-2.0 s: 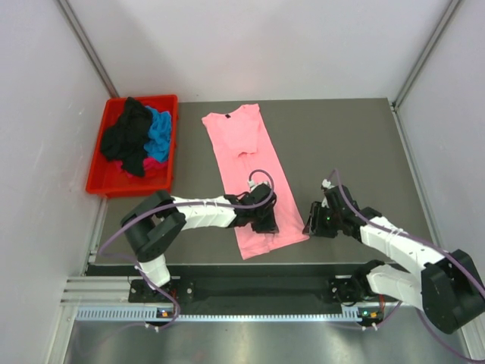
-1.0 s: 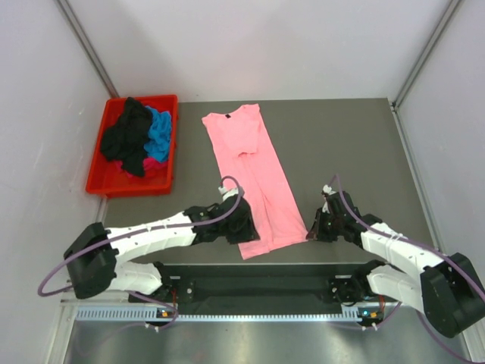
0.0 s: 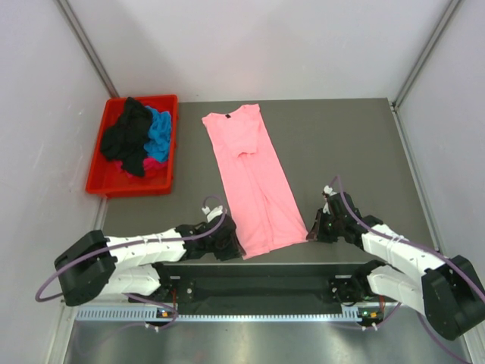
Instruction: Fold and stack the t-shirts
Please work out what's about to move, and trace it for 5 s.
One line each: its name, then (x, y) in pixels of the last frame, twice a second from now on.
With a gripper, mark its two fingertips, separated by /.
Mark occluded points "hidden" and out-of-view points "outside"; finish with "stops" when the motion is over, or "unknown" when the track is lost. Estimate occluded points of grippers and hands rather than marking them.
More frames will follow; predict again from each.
pink t-shirt: (255, 182) (255, 182) (255, 180) (250, 170) (246, 160) (245, 154) stops
robot's left gripper: (240, 255)/(244, 253) (245, 254)/(245, 254) (250, 249)/(250, 249) (235, 217)/(235, 217) (224, 180)/(224, 180) (219, 166)/(219, 166) (220, 163)/(220, 163) (209, 161)/(214, 158) (227, 168)/(229, 167) (226, 171)/(228, 170) (215, 154)/(217, 153)
robot's right gripper: (308, 237)/(308, 237) (309, 236)/(309, 236) (305, 225)/(305, 225) (291, 194)/(291, 194) (271, 156)/(271, 156) (270, 139)/(270, 139) (269, 145)/(269, 145) (271, 142)/(276, 143) (271, 145)/(274, 146) (274, 145)/(277, 145) (276, 145)/(279, 145)

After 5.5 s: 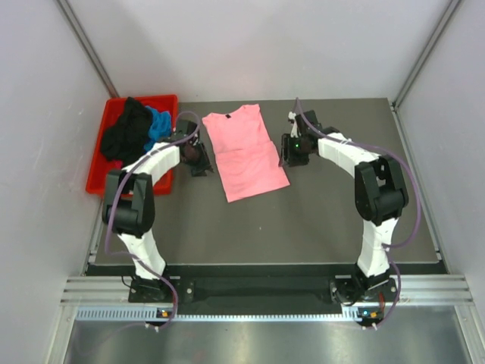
pink t-shirt: (245, 152) (245, 152) (245, 153) (245, 154) (246, 157) (253, 173) stops
robot's left gripper: (208, 175)/(214, 172) (220, 205)/(227, 200) (221, 203)/(228, 198) (226, 200)/(229, 198) (226, 202)/(226, 202) (220, 221)/(220, 221) (219, 195)/(225, 193) (234, 179)/(238, 177) (227, 174)/(231, 172) (221, 167)/(223, 166) (229, 184)/(229, 184)
robot's right gripper: (280, 165)/(289, 165) (282, 188)/(288, 188) (284, 186)/(292, 187) (286, 185)/(289, 185) (288, 192)/(288, 192) (296, 214)/(296, 214) (297, 207)/(303, 208) (296, 201)/(302, 201) stops

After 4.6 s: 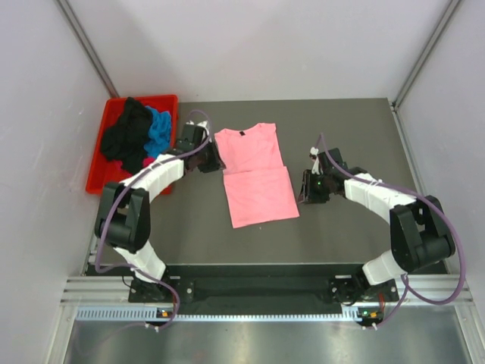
robot's left gripper: (224, 168)/(225, 168) (229, 184)/(229, 184) (227, 178)/(227, 178) (221, 174)/(226, 172) (225, 220)/(232, 218) (228, 231)/(236, 227) (231, 228)/(237, 224) (237, 225)/(237, 225) (231, 229)/(231, 229) (231, 230)/(231, 230) (229, 201)/(229, 201)
robot's right gripper: (299, 201)/(305, 202) (299, 201)/(305, 202) (298, 204)/(304, 204) (297, 204)/(306, 205) (296, 208)/(306, 210) (293, 211)/(300, 212) (292, 213)/(299, 214) (296, 215)/(298, 215) (303, 220)/(303, 220) (304, 219)/(304, 219) (300, 192)/(300, 192)

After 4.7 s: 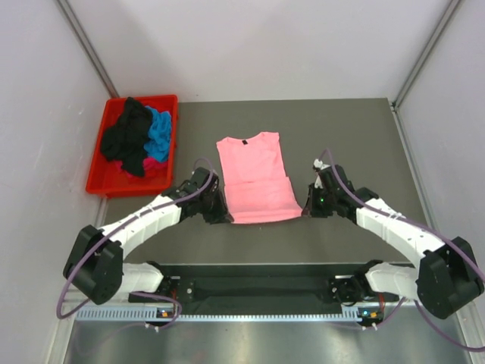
pink t-shirt: (256, 180) (255, 170) (254, 161) (252, 157) stops
robot's left gripper: (232, 220)/(232, 220) (225, 187)/(225, 187) (224, 151)/(224, 151) (221, 139)/(221, 139) (220, 133)/(220, 133) (213, 133)/(219, 129) (220, 157)/(225, 155) (220, 175)/(222, 175) (228, 158)/(231, 157) (237, 173)/(240, 171) (234, 175)/(238, 174)
robot's right gripper: (304, 213)/(304, 213) (296, 179)/(296, 179) (284, 136)/(284, 136) (279, 130)/(279, 130) (273, 125)/(273, 125) (277, 126)/(283, 128) (280, 143)/(287, 144) (280, 169)/(283, 170) (285, 167)/(287, 167) (248, 158)/(248, 158) (259, 171)/(259, 171)

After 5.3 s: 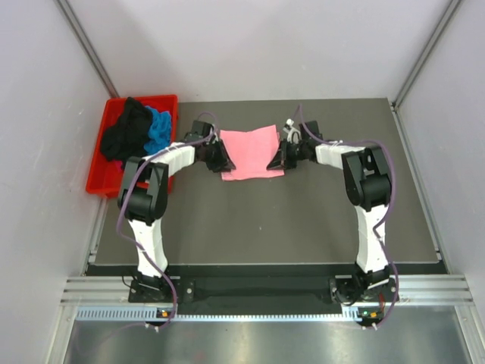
pink t-shirt: (251, 154) (250, 154) (250, 153) (250, 153) (250, 153) (251, 153) (257, 152) (288, 142) (324, 130) (338, 126) (346, 123)
robot's left gripper: (231, 169)/(234, 167) (226, 134)/(229, 132) (218, 136)/(221, 133) (216, 133)/(221, 129) (210, 155)/(215, 151) (209, 156)/(214, 154) (217, 172)/(222, 170) (226, 176)/(231, 174) (231, 176)/(236, 174) (234, 174)/(239, 173) (235, 174)/(240, 172)
robot's right gripper: (267, 168)/(267, 168) (267, 132)/(267, 132) (284, 133)/(284, 133) (285, 129)/(290, 132) (273, 143)/(281, 145) (273, 148)/(274, 148) (282, 147)/(282, 147) (313, 135)/(313, 135) (351, 126)/(351, 126) (364, 123)/(364, 123) (372, 118)/(372, 118)

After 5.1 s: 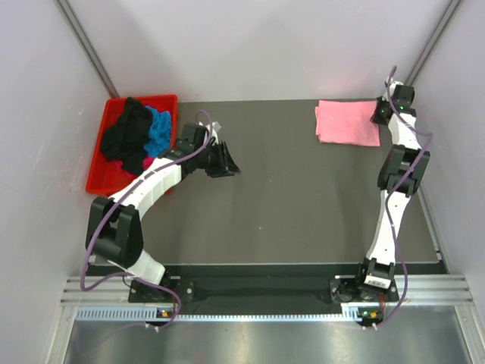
robot's left gripper: (235, 173)/(240, 172) (237, 173)/(242, 171) (234, 167)/(240, 166) (230, 171)/(236, 170) stops
robot's right gripper: (372, 120)/(372, 120) (376, 119)/(389, 122) (361, 95)/(367, 96) (322, 125)/(322, 125) (310, 131)/(310, 131) (318, 136)/(318, 136) (323, 140)/(323, 140) (323, 143)/(323, 143) (326, 128)/(326, 128) (328, 138)/(328, 138) (328, 132)/(328, 132)

